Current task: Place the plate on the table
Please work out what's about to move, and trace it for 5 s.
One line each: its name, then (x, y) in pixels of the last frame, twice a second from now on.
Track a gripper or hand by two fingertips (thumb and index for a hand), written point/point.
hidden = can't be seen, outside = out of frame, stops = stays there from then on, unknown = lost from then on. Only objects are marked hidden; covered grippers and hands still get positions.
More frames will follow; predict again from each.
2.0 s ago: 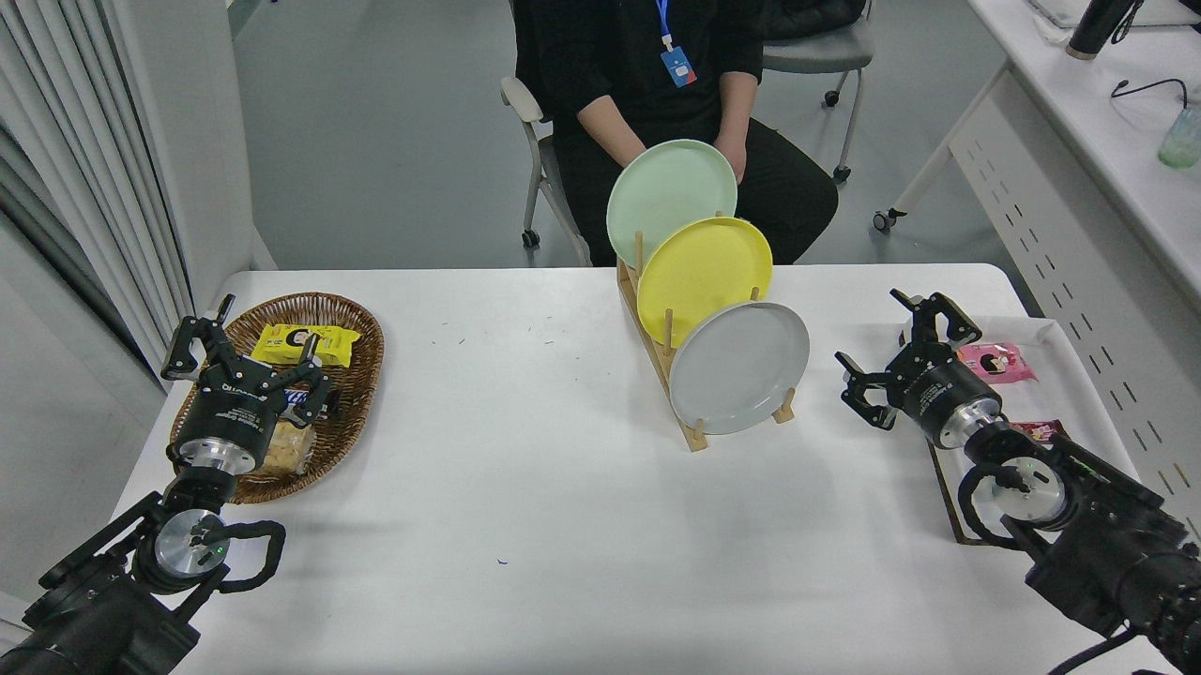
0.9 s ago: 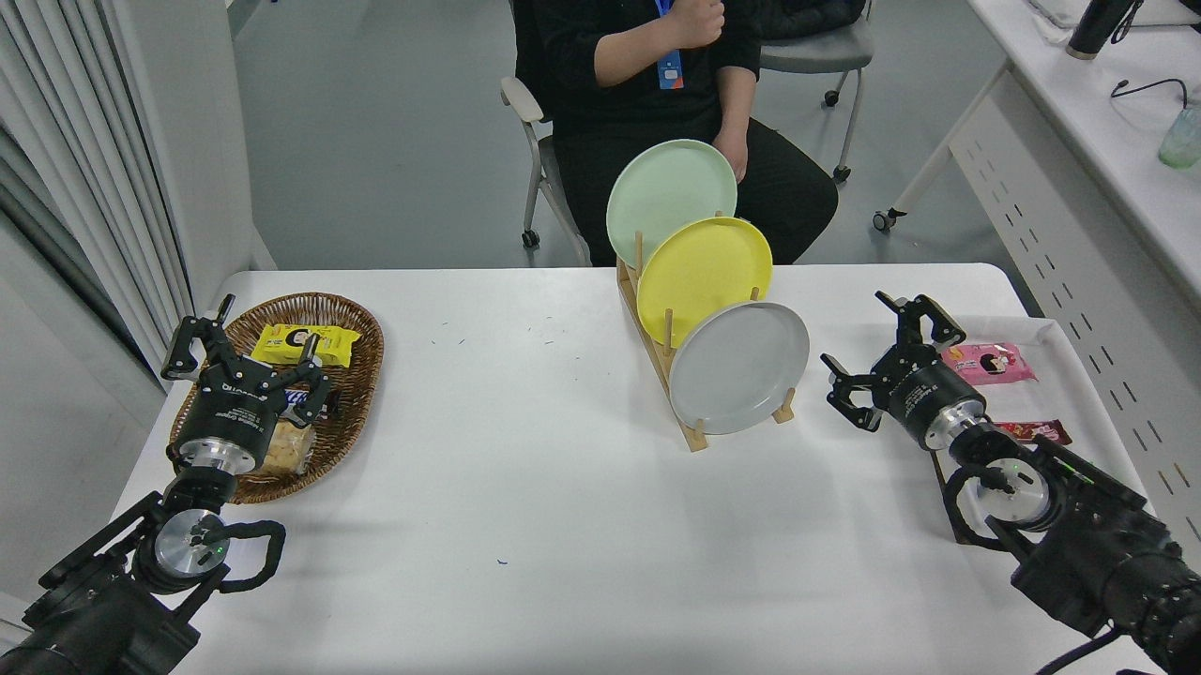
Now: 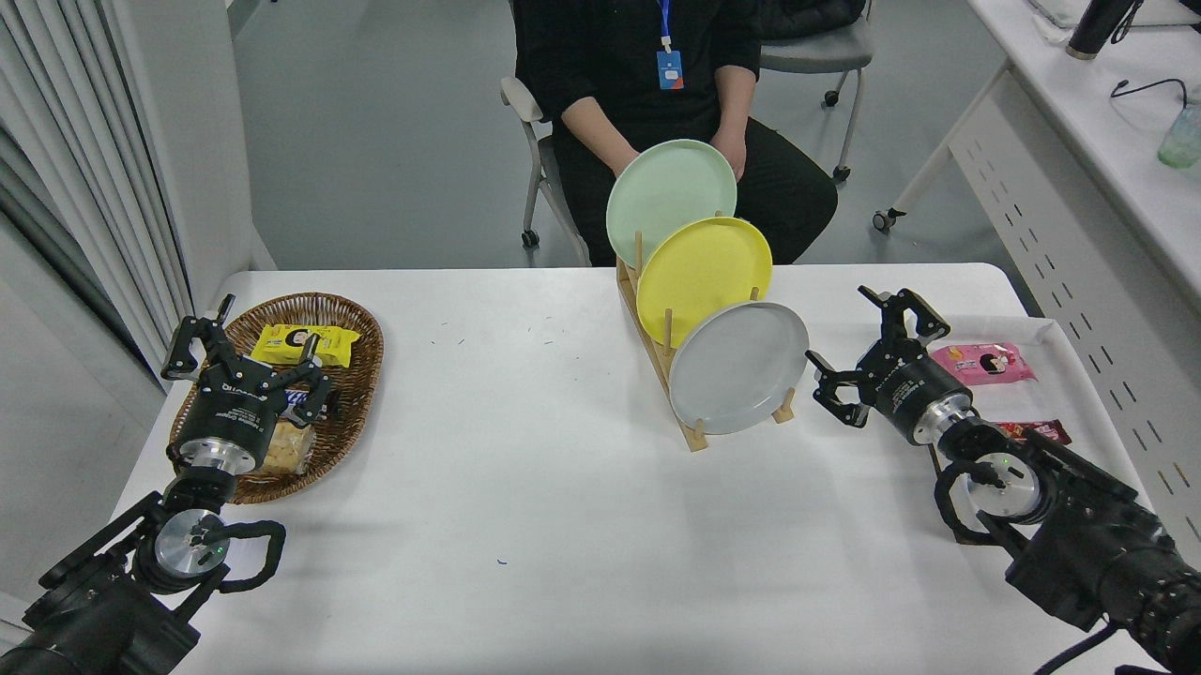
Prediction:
robot's right gripper: (871, 290)/(821, 348) (827, 283)/(783, 343) (782, 290)/(741, 353) (776, 283)/(736, 348) (800, 268)/(760, 334) (805, 257)/(767, 325) (803, 260)/(771, 324) (796, 261)/(767, 322) (791, 264)/(767, 317) (783, 271)/(761, 319) (779, 271)/(759, 315)

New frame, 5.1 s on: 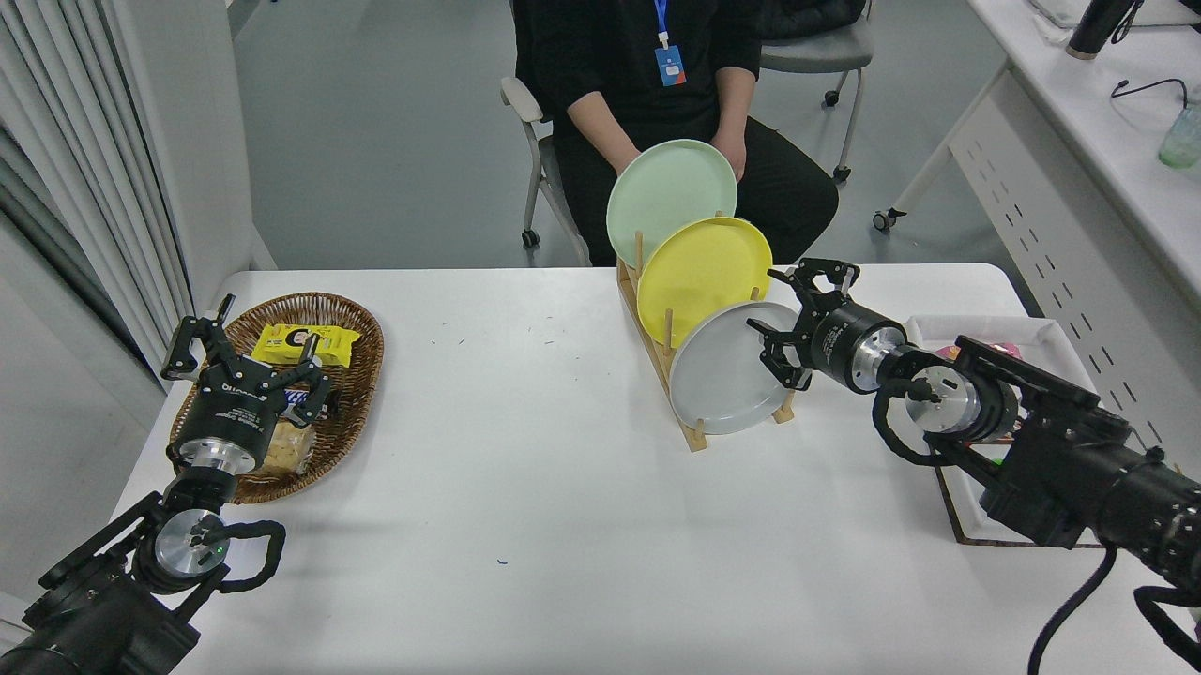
grey plate: (739, 367) (739, 367) (739, 367) (739, 367) (739, 367) (739, 367) (738, 367) (733, 367) (723, 362) (715, 355) (711, 349)
human hand on the left: (653, 165)/(655, 188) (653, 165)/(655, 188) (653, 165)/(655, 188) (653, 165)/(655, 188) (653, 165)/(655, 188) (653, 165)/(655, 188) (653, 165)/(655, 188) (653, 165)/(655, 188) (653, 165)/(655, 188) (663, 140)/(666, 161) (685, 82)/(691, 101)
robot's right gripper: (780, 271)/(760, 315) (773, 276)/(757, 312) (765, 282)/(752, 313) (766, 283)/(754, 311) (766, 284)/(756, 306) (765, 285)/(758, 302) (765, 288)/(760, 300) (762, 289)/(759, 297) (758, 289)/(756, 294) (757, 287)/(756, 289) (762, 285)/(762, 285)

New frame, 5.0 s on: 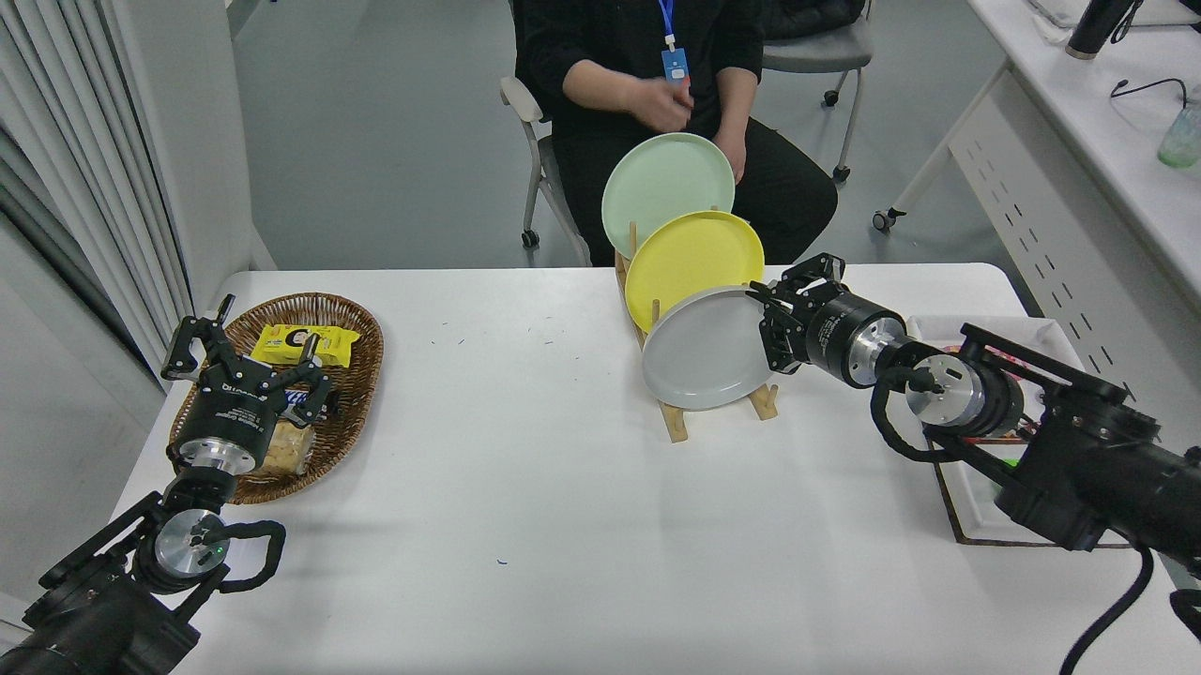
grey plate: (711, 349) (704, 349) (699, 321) (695, 257) (680, 213) (640, 227) (590, 307) (561, 378) (553, 431) (562, 489) (574, 568)
human hand on the left: (685, 82)/(691, 101) outside outside (719, 47)/(739, 41) outside outside outside outside outside outside outside
robot's right gripper: (762, 285)/(762, 285) (758, 285)/(758, 285) (757, 261)/(757, 261) (761, 189)/(761, 189) (754, 137)/(754, 137) (715, 147)/(715, 147) (668, 234)/(668, 234) (632, 331)/(632, 331) (636, 390)/(636, 390) (645, 455)/(642, 457) (660, 545)/(656, 547)

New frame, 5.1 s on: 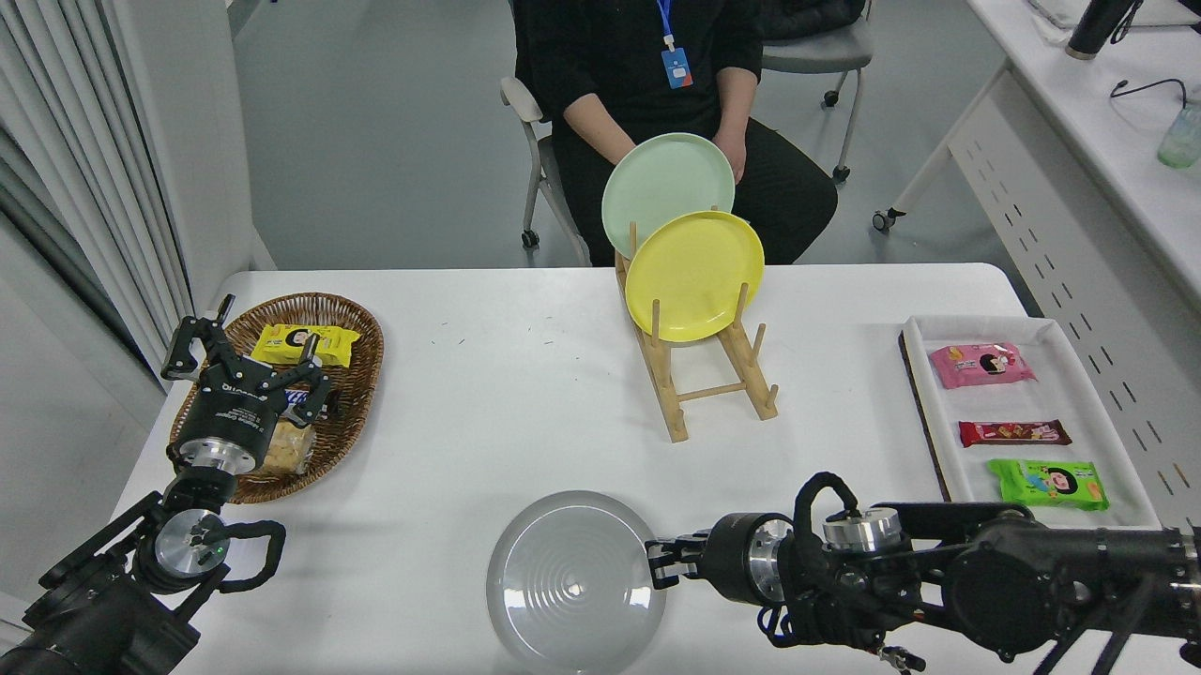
grey plate: (576, 583) (571, 587) (575, 587) (583, 589) (595, 591) (602, 593) stops
human hand on the left: outside outside outside outside (621, 132)/(647, 159) (610, 159)/(619, 190) (635, 162)/(634, 192) (642, 150)/(647, 179) (657, 156)/(659, 180) stops
human hand on the right: (715, 163)/(728, 186) (715, 163)/(728, 186) (715, 163)/(728, 186) (715, 163)/(728, 186) (757, 151)/(762, 178) (819, 141)/(809, 173) (785, 155)/(776, 179) (748, 165)/(744, 183) (728, 165)/(736, 188) stops
robot's right gripper: (662, 556)/(657, 558) (661, 575)/(658, 576) (662, 585)/(662, 585) (668, 586)/(668, 586) (681, 591)/(681, 591) (691, 591)/(681, 592) (724, 570)/(656, 575) (706, 477)/(639, 490) (711, 294)/(644, 334) (716, 187)/(669, 258) (757, 173)/(743, 242)

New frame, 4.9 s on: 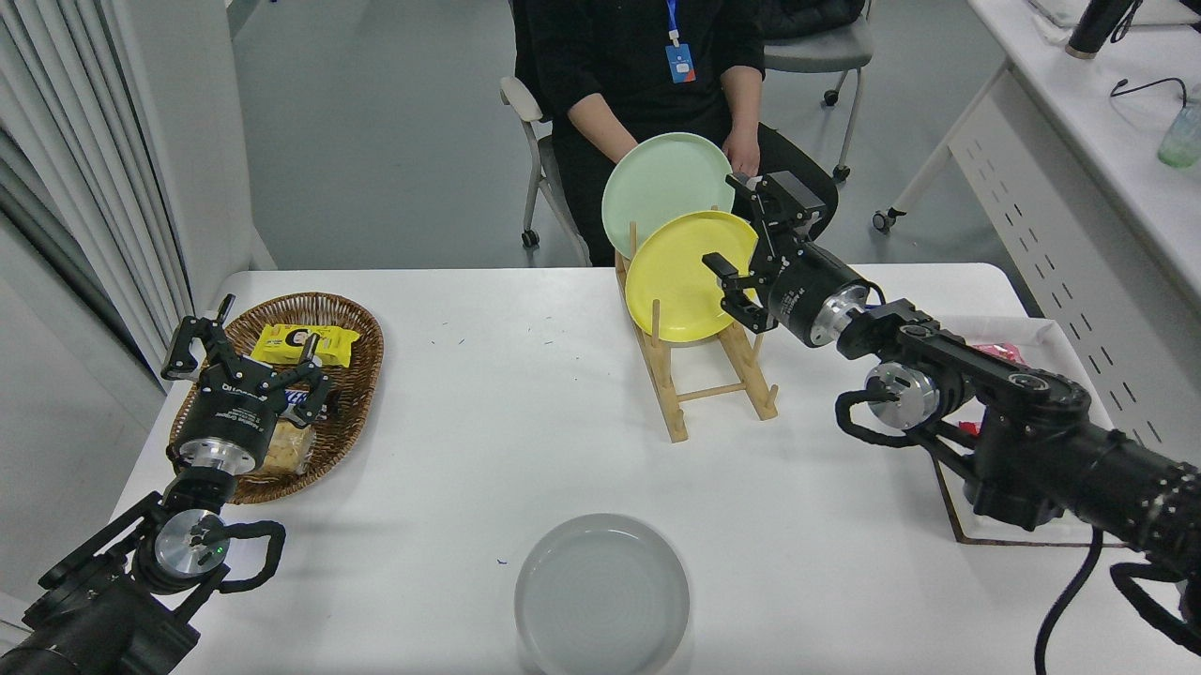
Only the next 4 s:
human hand on the right: (728, 165)/(736, 188) (728, 165)/(736, 188) (728, 165)/(736, 188) (726, 173)/(732, 196) (730, 195)/(736, 219) (736, 223)/(747, 246) (755, 246)/(766, 268) (762, 255)/(771, 276) (762, 255)/(771, 276)
robot's right gripper: (744, 171)/(723, 243) (811, 198)/(820, 257) (894, 231)/(917, 284) (942, 227)/(957, 285) (972, 236)/(949, 300) (979, 226)/(937, 288) (955, 227)/(903, 284) (941, 240)/(890, 296) (922, 258)/(875, 315)

